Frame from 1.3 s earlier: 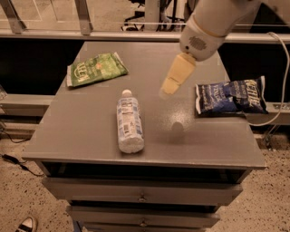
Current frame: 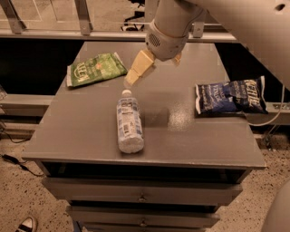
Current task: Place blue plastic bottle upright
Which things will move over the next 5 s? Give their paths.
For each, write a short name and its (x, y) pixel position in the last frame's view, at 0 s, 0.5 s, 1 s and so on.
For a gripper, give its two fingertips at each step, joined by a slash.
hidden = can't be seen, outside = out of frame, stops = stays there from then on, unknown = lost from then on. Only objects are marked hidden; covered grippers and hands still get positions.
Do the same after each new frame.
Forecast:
clear plastic bottle with blue label: (130, 123) (130, 123) (130, 123) (130, 123) (130, 123) (128, 122) (123, 118) (127, 94) (135, 66) (137, 67) (138, 68)
robot gripper: (126, 86)/(177, 64) (101, 98)/(162, 73) (90, 106)/(156, 84) (87, 112)/(156, 95) (88, 117)/(158, 105) (97, 123)/(147, 112) (108, 120)/(137, 112) (112, 96)/(140, 88) (119, 68)/(147, 59) stops

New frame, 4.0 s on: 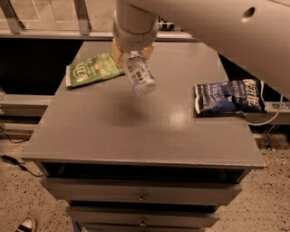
clear plastic bottle with blue label: (135, 66) (137, 67) (138, 68) (143, 73) (146, 68) (146, 60) (146, 53) (145, 49) (143, 51) (142, 56) (142, 64)
robot gripper: (119, 68)/(147, 59) (119, 67)/(147, 58) (120, 66)/(148, 58) (127, 73)/(153, 65) (130, 66)/(155, 60) (130, 59)/(156, 53) (130, 53)/(156, 47) (128, 50)/(157, 43) (126, 53)/(155, 43) (125, 58)/(155, 47) (126, 66)/(155, 56)

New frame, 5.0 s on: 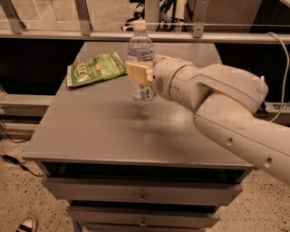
clear plastic bottle with blue label: (142, 64) (144, 70) (143, 75) (137, 77) (135, 78) (135, 78) (137, 77) (138, 76) (137, 75) (135, 77) (133, 78)
robot gripper: (126, 66)/(155, 56) (128, 71)/(157, 62) (129, 74)/(157, 66) (123, 78)/(150, 68) (121, 80)/(148, 69) (122, 80)/(148, 69) (123, 80)/(150, 69) (124, 79)/(152, 69) (123, 77)/(151, 68) (121, 79)/(149, 69) (118, 81)/(146, 71)

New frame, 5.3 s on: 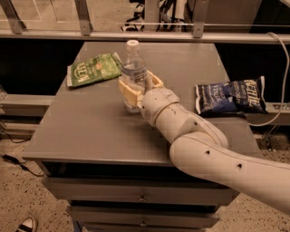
clear plastic bottle with blue label: (134, 79) (136, 80) (139, 80) (139, 80) (139, 80) (139, 80) (139, 80) (138, 82) (135, 86) stops
robot gripper: (119, 82)/(147, 72) (121, 83)/(150, 73) (123, 83)/(153, 74) (113, 92)/(168, 72) (112, 88)/(175, 64) (115, 78)/(178, 55) (107, 73)/(169, 50) (96, 83)/(157, 47) (98, 80)/(158, 28) (131, 63)/(194, 18) (143, 57)/(207, 14)

